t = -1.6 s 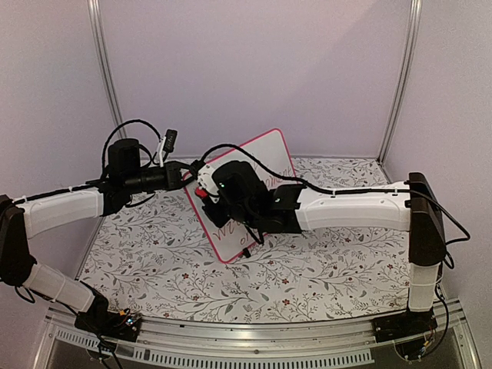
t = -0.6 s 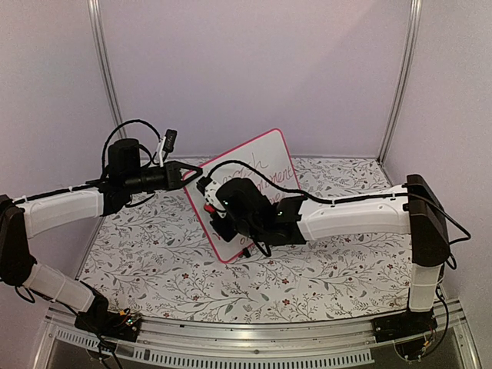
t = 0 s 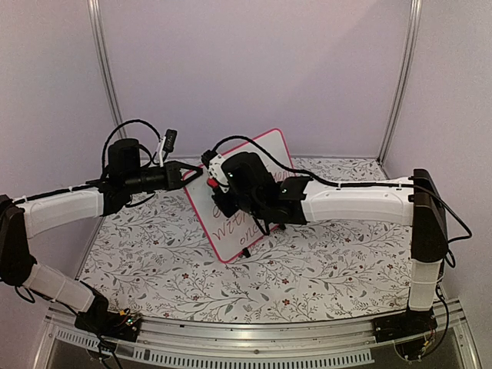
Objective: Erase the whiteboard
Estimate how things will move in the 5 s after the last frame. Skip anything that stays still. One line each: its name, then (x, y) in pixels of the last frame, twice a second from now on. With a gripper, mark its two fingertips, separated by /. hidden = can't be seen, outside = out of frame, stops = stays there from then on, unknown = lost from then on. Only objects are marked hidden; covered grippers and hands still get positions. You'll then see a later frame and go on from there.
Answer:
red and black eraser: (220, 189) (221, 187) (221, 184) (222, 182) (224, 185) (225, 189) (227, 193) (229, 198) stops
robot's right gripper: (217, 188)/(225, 183) (221, 166)/(228, 161) (218, 176)/(225, 171) (217, 181)/(224, 175) (215, 177)/(222, 172) (218, 187)/(225, 182) (222, 193)/(229, 188) (225, 200)/(232, 195) (226, 203)/(233, 198) (227, 204)/(234, 199) (218, 187)/(225, 181)

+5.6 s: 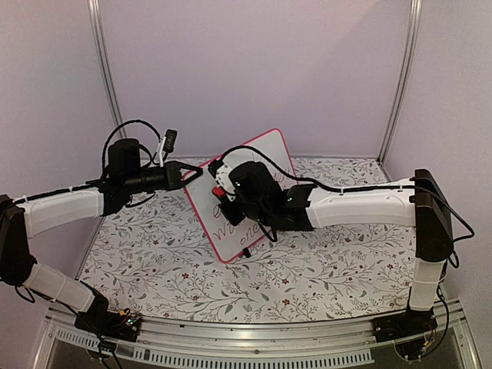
red and black eraser: (226, 198) (230, 196) (230, 182) (231, 179) (233, 183) (236, 189) (238, 194) (237, 189) (233, 174) (239, 190) (243, 195)
robot's right gripper: (222, 197)/(229, 192) (228, 207)/(234, 201) (226, 175)/(233, 170) (227, 178)/(234, 173) (227, 184)/(234, 179) (230, 192)/(237, 187) (233, 196)/(240, 191) (234, 196)/(240, 191) (227, 174)/(234, 169) (235, 192)/(241, 187) (238, 196)/(245, 192)

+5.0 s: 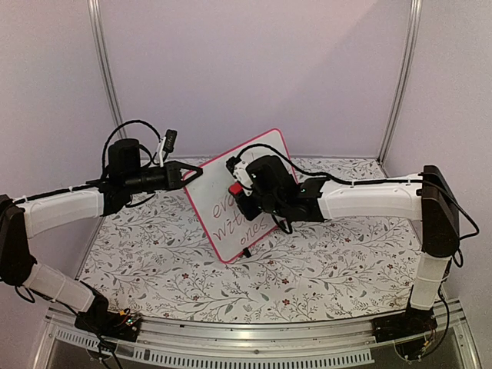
red and black eraser: (243, 195) (240, 193) (236, 193) (240, 195) (242, 184) (242, 175) (241, 190) (239, 205) (237, 205) (234, 205) (232, 205)
robot's right gripper: (238, 196)/(245, 192) (234, 194)/(240, 189) (231, 195)/(237, 190) (234, 200)/(240, 195) (236, 180)/(243, 176) (237, 175)/(244, 170) (236, 187)/(243, 182) (231, 207)/(237, 202) (226, 208)/(232, 202) (222, 186)/(229, 181) (227, 202)/(234, 197)

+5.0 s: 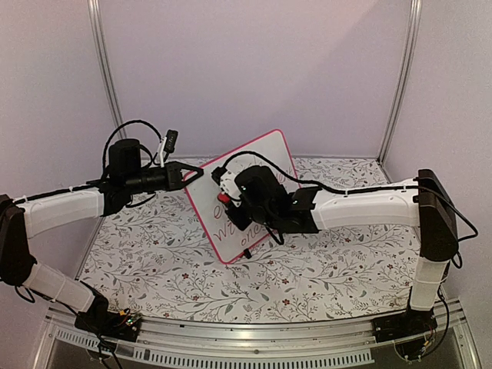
red and black eraser: (231, 204) (227, 196) (233, 180) (263, 163) (256, 171) (253, 173) (254, 177) (255, 183) (258, 187) (258, 189) (252, 177)
robot's right gripper: (228, 203)/(234, 197) (228, 203)/(234, 197) (223, 181)/(230, 176) (256, 163)/(263, 159) (250, 173)/(256, 168) (246, 176)/(252, 171) (247, 180)/(253, 175) (248, 185)/(255, 181) (251, 190)/(257, 186) (252, 192)/(258, 187) (247, 180)/(253, 176)

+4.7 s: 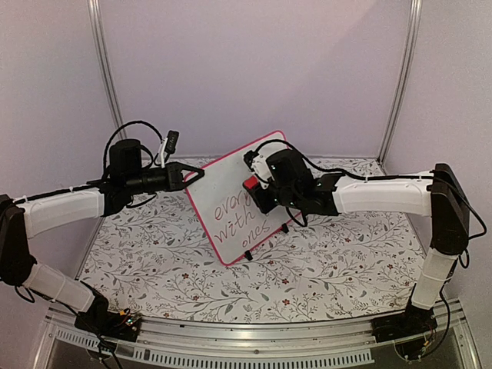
red and black eraser: (258, 189) (249, 171) (252, 172) (258, 179) (261, 177) (264, 172) (265, 171) (263, 173) (262, 176) (265, 182) (265, 181)
robot's right gripper: (252, 191)/(258, 187) (243, 173)/(250, 168) (243, 169)/(249, 165) (253, 183)/(259, 179) (256, 167)/(263, 163) (258, 166)/(264, 162) (259, 173)/(265, 169) (255, 175)/(262, 171) (255, 179)/(262, 175) (258, 186)/(264, 182) (259, 186)/(265, 182)

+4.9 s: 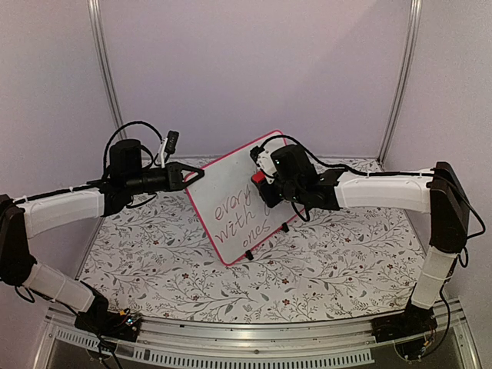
red and black eraser: (265, 184) (260, 165) (265, 174) (269, 184) (266, 170) (266, 161) (267, 161) (270, 167) (269, 163) (268, 163) (270, 170)
robot's right gripper: (259, 186)/(265, 182) (253, 163)/(260, 159) (259, 176)/(265, 172) (265, 186)/(271, 182) (262, 173)/(268, 169) (261, 163)/(268, 159) (262, 161)/(269, 157) (265, 172)/(271, 169) (261, 160)/(268, 156) (262, 167)/(269, 164) (263, 172)/(269, 168)

